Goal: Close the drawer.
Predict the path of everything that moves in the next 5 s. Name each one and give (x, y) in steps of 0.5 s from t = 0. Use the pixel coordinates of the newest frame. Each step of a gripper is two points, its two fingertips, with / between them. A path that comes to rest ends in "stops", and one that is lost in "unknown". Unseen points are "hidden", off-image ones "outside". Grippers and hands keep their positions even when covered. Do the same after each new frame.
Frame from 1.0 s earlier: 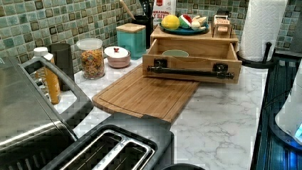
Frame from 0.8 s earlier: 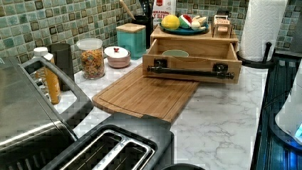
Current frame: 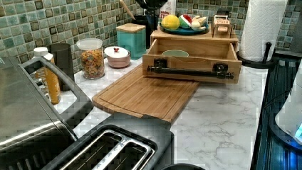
wooden drawer with black handle: (192, 60) (192, 60) (192, 60) (192, 60) (192, 60) (192, 60) (192, 59) (192, 58) (193, 57) (193, 55) (193, 52)
black robot gripper: (155, 30)/(153, 29) (161, 38)/(158, 37) (151, 43)/(150, 41) (164, 69)/(163, 67) (183, 82)/(182, 80) (193, 94)/(192, 91) (196, 93)/(194, 91) (196, 90)/(195, 88) (197, 86)/(196, 84) (196, 81)/(194, 79) (193, 71)/(192, 69)

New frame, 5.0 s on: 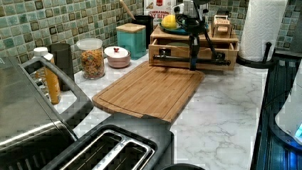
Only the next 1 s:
black robot gripper: (193, 71)/(192, 69) (191, 69)/(190, 67) (189, 67)/(188, 65)

